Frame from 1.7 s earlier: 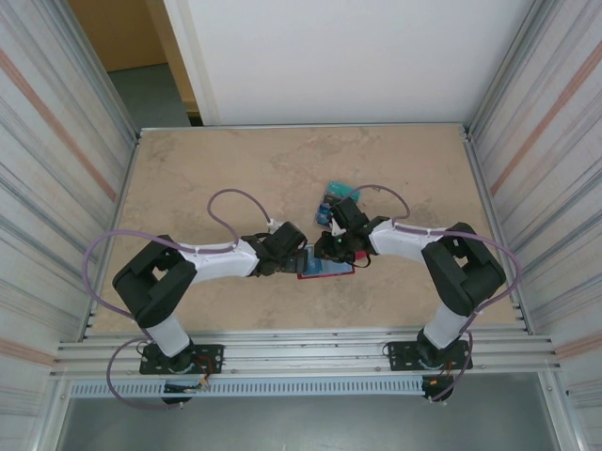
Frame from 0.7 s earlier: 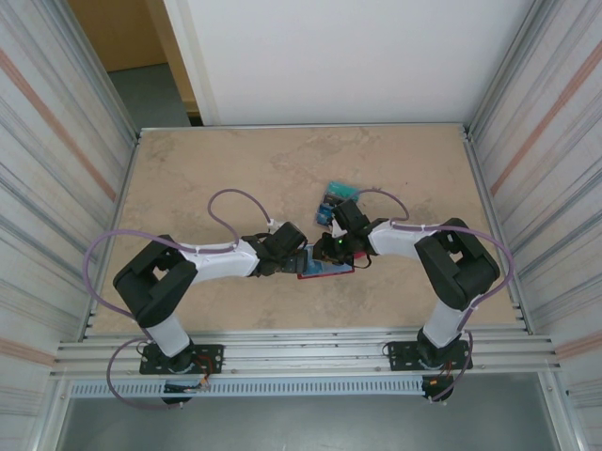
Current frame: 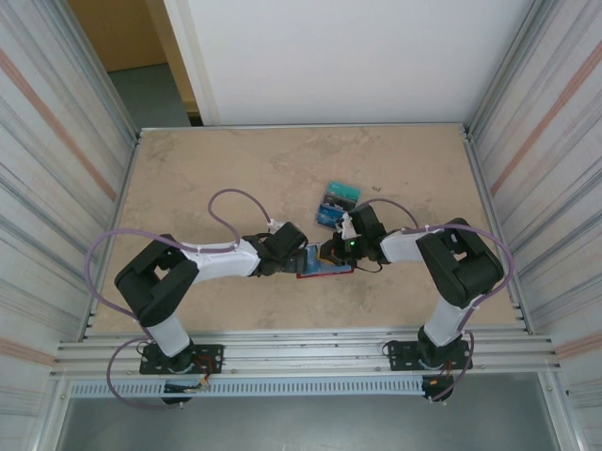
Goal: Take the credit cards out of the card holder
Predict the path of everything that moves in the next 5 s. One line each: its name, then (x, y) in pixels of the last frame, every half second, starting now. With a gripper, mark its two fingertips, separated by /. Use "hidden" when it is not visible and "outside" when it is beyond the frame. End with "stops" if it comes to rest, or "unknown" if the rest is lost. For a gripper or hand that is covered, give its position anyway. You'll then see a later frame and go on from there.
robot's left gripper: (269, 254)/(300, 256) (269, 254)/(300, 256) (269, 254)/(300, 256) (269, 254)/(300, 256) (269, 254)/(300, 256) (269, 254)/(301, 256) (269, 254)/(301, 256) (269, 254)/(301, 256) (270, 254)/(301, 256) (274, 254)/(305, 257) (281, 248)/(312, 251)

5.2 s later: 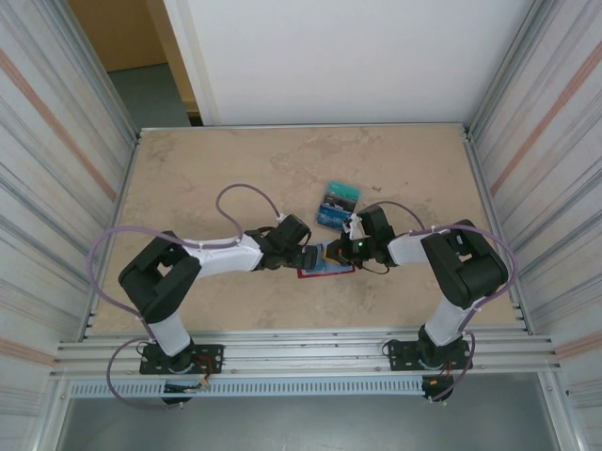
blue credit card: (316, 257) (321, 256) (327, 254) (331, 242) (332, 218) (331, 210) (332, 212) stops
robot's left gripper: (281, 249)/(311, 253) (284, 248)/(314, 254) (282, 249)/(313, 255) (276, 248)/(307, 254) (270, 239)/(303, 245) (252, 243)/(285, 246) (245, 242)/(279, 243) (242, 242)/(275, 241) (239, 242)/(273, 241) (218, 233)/(253, 230) (182, 225)/(219, 220)
robot's right gripper: (324, 255)/(324, 255) (327, 255)/(327, 255) (332, 253)/(333, 253) (344, 237)/(344, 237) (339, 214)/(340, 214) (336, 201)/(336, 201) (337, 200)/(338, 200) (337, 209)/(337, 208) (335, 211)/(340, 204) (349, 205)/(365, 194) (393, 213)/(429, 210)

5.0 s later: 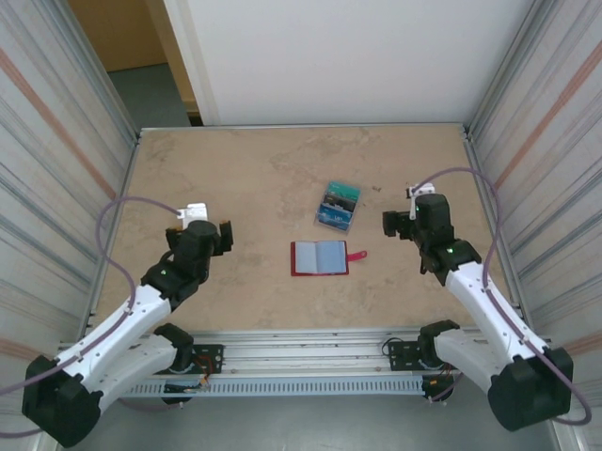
robot's left gripper: (182, 225)/(219, 220) (161, 228)/(197, 220) (169, 216)/(204, 213) (185, 209)/(218, 212) (181, 202)/(213, 204) (185, 206)/(216, 208) stops
robot's right gripper: (392, 213)/(428, 210) (417, 213)/(454, 222) (412, 218)/(448, 224) (414, 213)/(449, 219) (410, 216)/(444, 221) (409, 213)/(441, 217) (408, 203)/(439, 210) (402, 208)/(432, 211) stops

